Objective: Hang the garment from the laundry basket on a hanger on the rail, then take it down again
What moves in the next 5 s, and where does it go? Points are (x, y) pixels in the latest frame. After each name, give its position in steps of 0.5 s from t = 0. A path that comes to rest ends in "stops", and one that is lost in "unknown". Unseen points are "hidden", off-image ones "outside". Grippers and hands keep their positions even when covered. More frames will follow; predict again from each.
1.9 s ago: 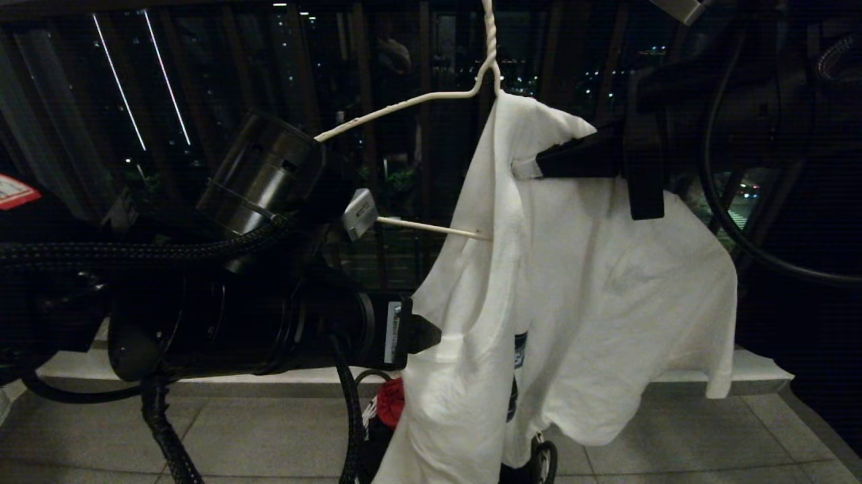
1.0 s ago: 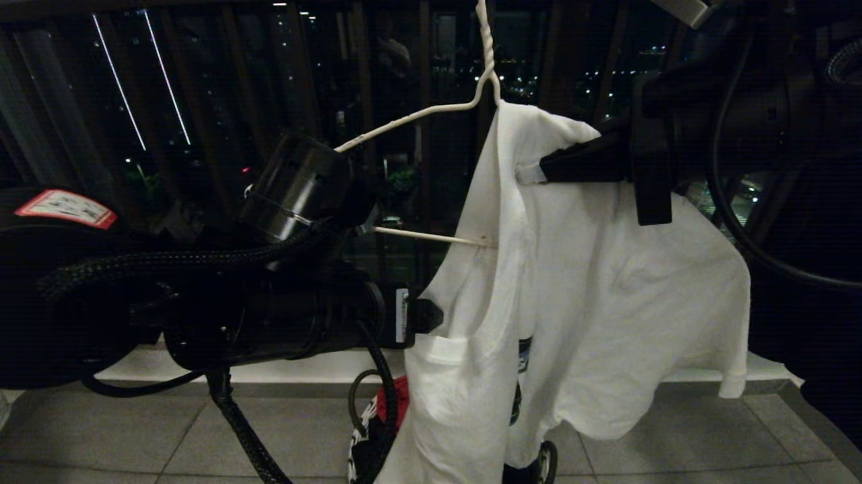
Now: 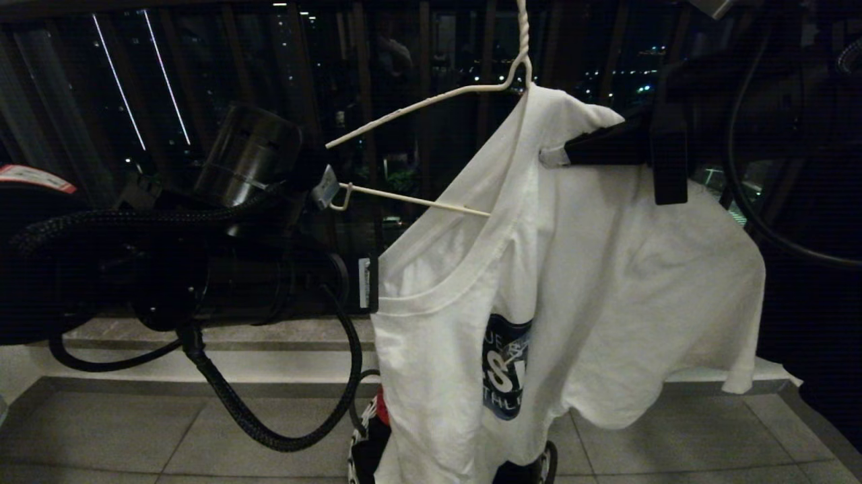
white printed T-shirt: (552, 296) (547, 304) (542, 310) (537, 312) (530, 318) (516, 334) (501, 350) (467, 350) (443, 332) (433, 323) (424, 316)
white wire hanger: (501, 118) (527, 125) (538, 131) (539, 134) (538, 149) (532, 185) (505, 218) (458, 213) (441, 191) (435, 182) (431, 175)
robot's left gripper: (354, 289) (318, 266) (291, 247) (294, 254) (283, 245) (277, 234) (280, 236) (301, 216) (312, 147) (368, 154) (418, 137)
robot's right gripper: (574, 143) (601, 153) (614, 186) (610, 170) (608, 186) (600, 224) (569, 255) (512, 249) (498, 231) (498, 234) (489, 216)

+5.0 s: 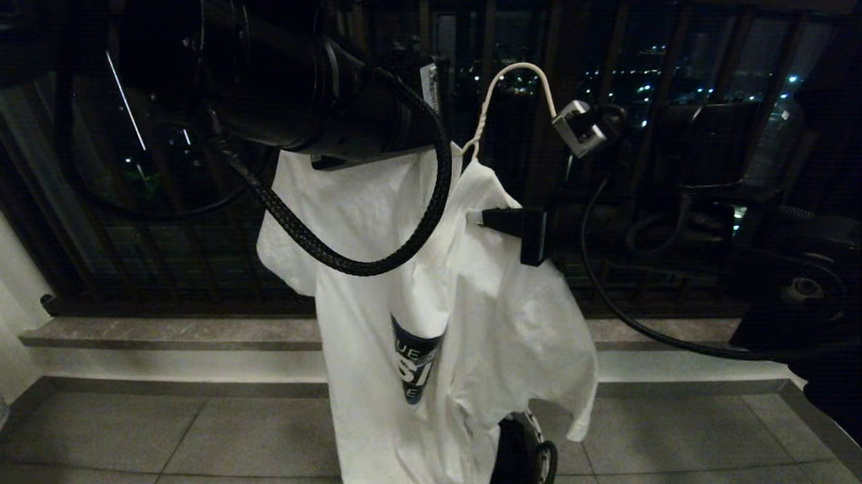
white printed T-shirt: (424, 316) (431, 319) (437, 322) (436, 325) (434, 328) (417, 343) (415, 352) stops
white wire hanger: (431, 175) (434, 178) (437, 181) (435, 186) (431, 191) (416, 220) (412, 239) stops
robot's left gripper: (418, 137) (420, 138) (419, 139) (340, 127) (267, 177) (229, 224) (235, 223) (293, 201) (331, 234) (348, 236) (353, 239)
robot's right gripper: (489, 216) (481, 226) (480, 226) (480, 224) (475, 240) (473, 279) (468, 294) stops

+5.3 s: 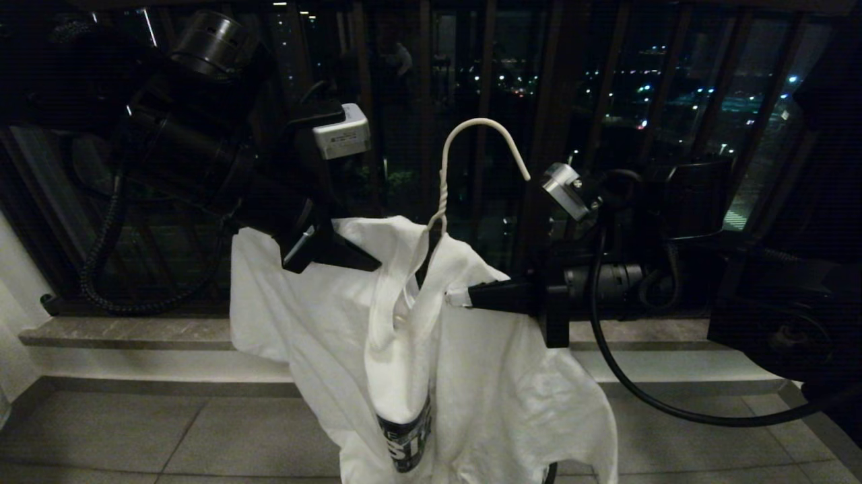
white printed T-shirt: (415, 352) (414, 349) (411, 347) (398, 343) (404, 343) (417, 346) (413, 348) (405, 349) (396, 352) (383, 367) (370, 383)
white wire hanger: (414, 238) (414, 235) (412, 234) (406, 226) (411, 225) (422, 226) (418, 221) (411, 214) (402, 210) (390, 223) (377, 235)
robot's left gripper: (354, 239) (355, 236) (355, 235) (347, 225) (356, 236) (371, 240) (366, 245) (358, 239) (346, 236) (323, 251) (296, 288)
robot's right gripper: (470, 293) (470, 289) (470, 286) (473, 275) (475, 269) (477, 256) (481, 238) (504, 217) (539, 191) (564, 195) (599, 218)

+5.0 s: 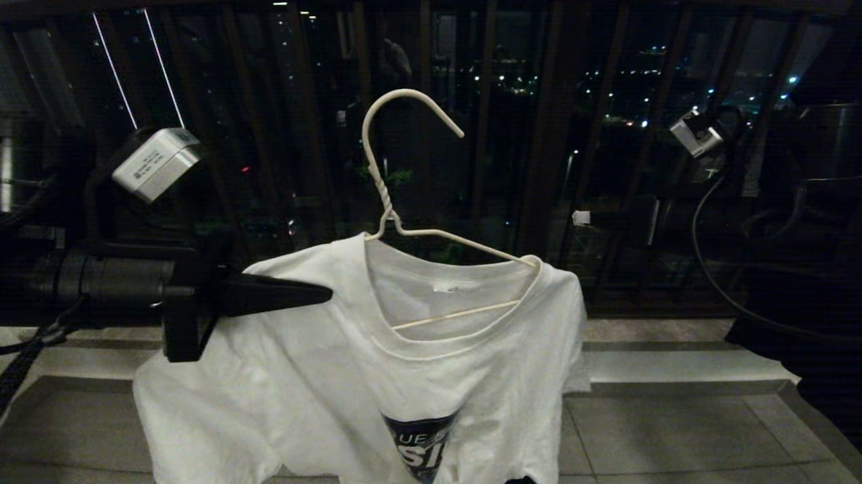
white printed T-shirt: (370, 383) (372, 404) (375, 412) (375, 414) (368, 414) (367, 417) (370, 422) (370, 424) stops
white wire hanger: (377, 235) (369, 258) (366, 263) (366, 266) (363, 268) (361, 268) (361, 270) stops
robot's left gripper: (296, 288) (274, 320) (257, 335) (257, 336) (255, 335) (247, 338) (240, 341) (239, 344) (237, 346) (234, 345) (229, 347)
robot's right gripper: (599, 218) (614, 212) (614, 214) (616, 214) (620, 212) (622, 213) (621, 213) (621, 215) (641, 242) (680, 273) (688, 271)

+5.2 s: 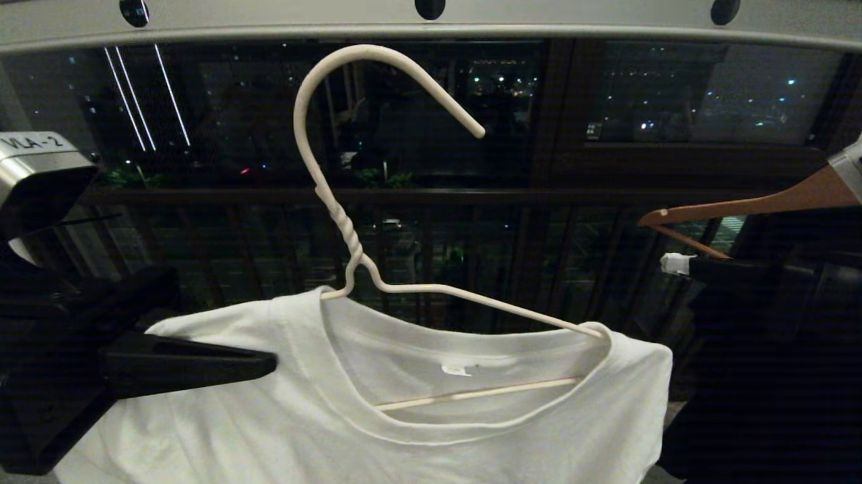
white printed T-shirt: (364, 428) (320, 408) (276, 388) (234, 369) (207, 358) (186, 350) (172, 338) (175, 331) (182, 329) (182, 328) (183, 339)
white wire hanger: (353, 269) (295, 241) (236, 214) (177, 188) (118, 182) (90, 171) (80, 154) (93, 143) (117, 140) (134, 140) (151, 164)
robot's left gripper: (226, 348) (193, 330) (101, 304) (36, 314) outside outside outside outside (15, 230) (43, 226) (64, 238)
robot's right gripper: (693, 267) (704, 260) (715, 249) (722, 247) stops

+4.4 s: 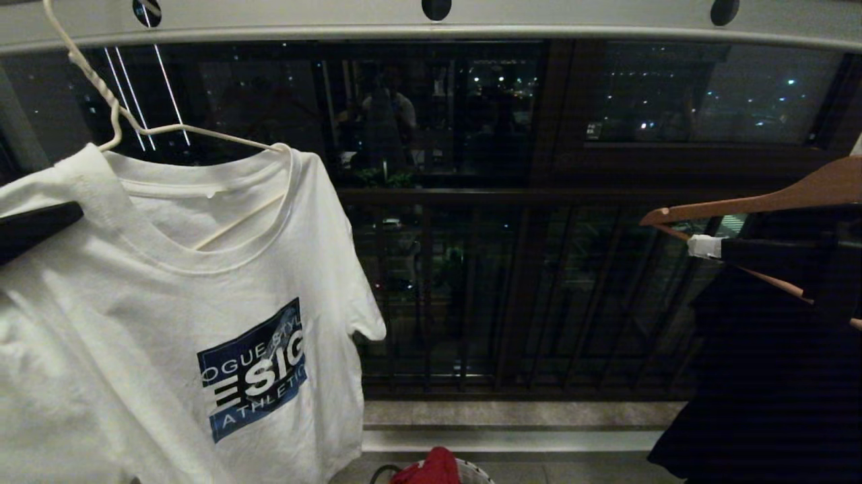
white printed T-shirt: (182, 325) (182, 338) (187, 341) (192, 344) (186, 345) (190, 343) (197, 342) (189, 342) stops
white wire hanger: (131, 134) (150, 162) (155, 167) (159, 171) (153, 172) (160, 169) (168, 167) (160, 167) stops
robot's left gripper: (35, 223) (64, 241) (63, 250) outside outside outside outside stops
robot's right gripper: (723, 249) (723, 249) (722, 249) (711, 253) (691, 263) (624, 217) (469, 141) (321, 115) (263, 95) (238, 127) (218, 149)

